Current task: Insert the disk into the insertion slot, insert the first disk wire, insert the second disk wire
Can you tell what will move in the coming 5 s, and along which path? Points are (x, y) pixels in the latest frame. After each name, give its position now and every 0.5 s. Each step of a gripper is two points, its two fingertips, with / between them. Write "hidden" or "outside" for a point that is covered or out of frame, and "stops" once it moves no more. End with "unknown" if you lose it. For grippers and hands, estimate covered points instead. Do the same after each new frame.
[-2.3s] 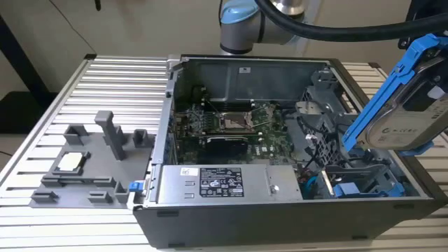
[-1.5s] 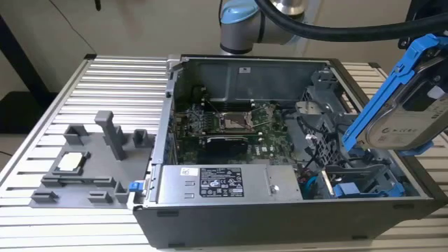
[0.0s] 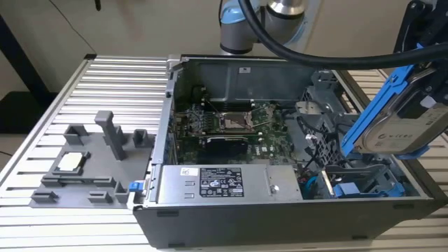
hard disk in blue caddy: (405, 111) (402, 114) (400, 117) (398, 120) (396, 122) (394, 124) (391, 128) (389, 132) (387, 136) (384, 140) (382, 144)
gripper: (395, 102)/(406, 115) (393, 104)/(405, 117) (391, 108)/(402, 121) (390, 110)/(401, 123) (389, 111)/(399, 124) (386, 113)/(397, 127) (383, 118)/(393, 131) (380, 122)/(390, 135) (378, 125)/(387, 138) (377, 129)/(386, 142) (375, 132)/(384, 145)

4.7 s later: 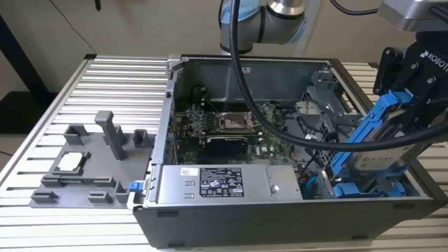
hard disk in blue caddy: (384, 141) (381, 145) (379, 149) (376, 152) (374, 156) (371, 159) (369, 162) (367, 166) (365, 168) (363, 172) (359, 178)
gripper: (376, 130)/(386, 143) (374, 133)/(383, 146) (372, 136)/(381, 149) (370, 139)/(378, 152) (367, 143)/(375, 156) (364, 146)/(372, 159) (361, 149)/(368, 162) (358, 153)/(365, 166) (355, 156)/(362, 169) stops

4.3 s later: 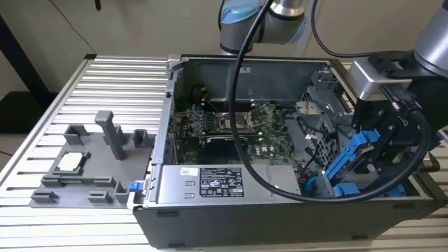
hard disk in blue caddy: (364, 170) (361, 175) (357, 181) (354, 186) (351, 190) stops
gripper: (355, 157)/(361, 170) (354, 158)/(361, 170) (352, 154)/(363, 175) (354, 152)/(365, 172) (361, 143)/(373, 164) (366, 140)/(379, 160) (375, 138)/(388, 159) (382, 136)/(396, 156) (379, 134)/(394, 154) (381, 131)/(397, 151) (376, 125)/(391, 143)

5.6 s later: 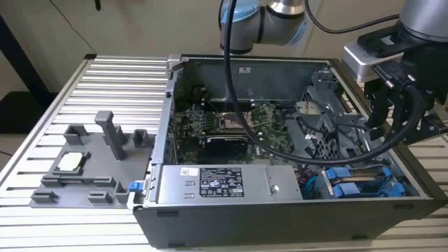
gripper: (374, 125)/(389, 143) (373, 124)/(388, 142) (372, 124)/(386, 142) (371, 124)/(385, 141) (371, 123)/(385, 141) (374, 128)/(380, 136) (375, 130)/(379, 134) (375, 130)/(379, 134) (374, 131)/(378, 135) (374, 135)/(378, 139) (376, 141)/(379, 145)

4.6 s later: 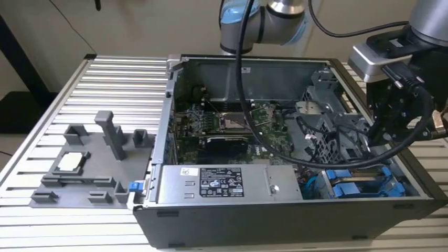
gripper: (375, 136)/(378, 140) (376, 142)/(380, 146) (377, 145)/(381, 150) (379, 147)/(383, 151) (381, 148)/(385, 153) (381, 151)/(384, 155) (380, 153)/(383, 158) (378, 156)/(381, 161) stops

